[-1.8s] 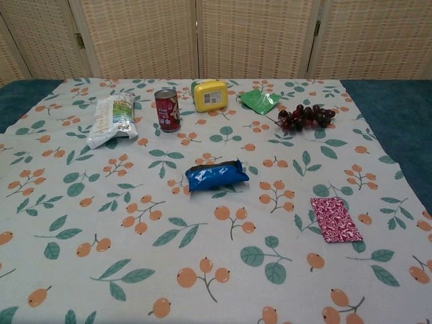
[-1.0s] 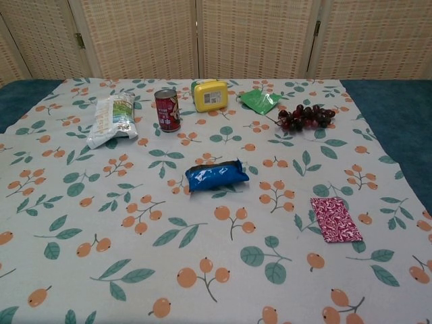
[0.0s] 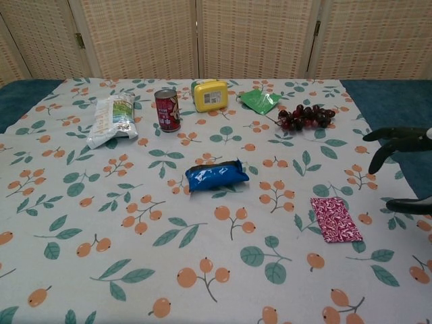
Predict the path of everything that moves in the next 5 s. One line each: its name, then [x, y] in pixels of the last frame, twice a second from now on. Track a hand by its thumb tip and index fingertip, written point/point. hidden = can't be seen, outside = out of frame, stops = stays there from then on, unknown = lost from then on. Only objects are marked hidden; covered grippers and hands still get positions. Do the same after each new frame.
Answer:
red and white patterned playing card: [335, 219] [335, 219] [335, 219] [347, 218] [378, 216] [399, 214] [401, 215] [402, 215] [402, 215] [403, 216] [409, 217]
red and white patterned playing card: [335, 219] [335, 219] [335, 219] [343, 219] [358, 217] [362, 217] [364, 217] [371, 216] [373, 215] [374, 215] [379, 217]
five-fingered robot hand: [388, 205]/[371, 171] [360, 230]/[348, 196] [338, 246]/[329, 213] [342, 246]/[333, 215] [376, 240]/[368, 210] [381, 238]/[374, 208] [353, 243]/[346, 214] [366, 237]/[360, 208] [400, 239]/[392, 210] [406, 243]/[399, 215] [427, 243]/[423, 213]

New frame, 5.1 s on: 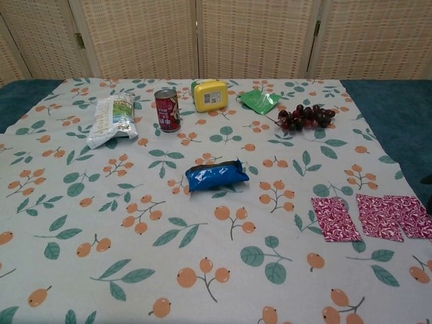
red and white patterned playing card: [335, 219] [335, 219] [335, 219] [335, 219] [335, 219] [335, 219] [336, 220] [336, 217] [370, 200] [406, 207] [412, 213]
five-fingered robot hand: [431, 243]/[429, 213] [407, 236]/[402, 209] [392, 234]/[388, 208] [380, 231]/[370, 195] [354, 242]/[337, 194] [343, 244]/[324, 195] [345, 246]/[324, 197] [350, 242]/[324, 193] [387, 225]/[359, 176] [423, 232]/[396, 184] [431, 238]/[401, 190]

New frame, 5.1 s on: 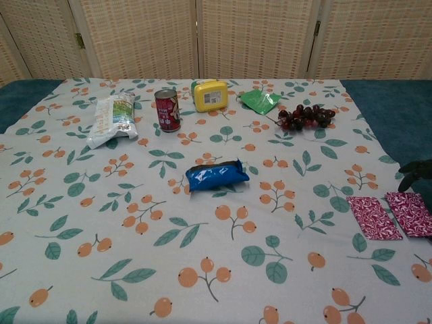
red and white patterned playing card: [373, 218] [373, 218] [373, 218] [373, 218] [373, 218] [374, 219] [394, 198] [413, 207] [411, 212] stops
five-fingered robot hand: [431, 238]/[401, 190] [431, 240]/[400, 188] [404, 238]/[372, 186] [386, 242]/[357, 192] [383, 243]/[356, 195] [385, 244]/[358, 196] [406, 219]/[381, 175] [427, 228]/[404, 185] [426, 234]/[403, 189] [426, 234]/[400, 187] [429, 220]/[401, 168]

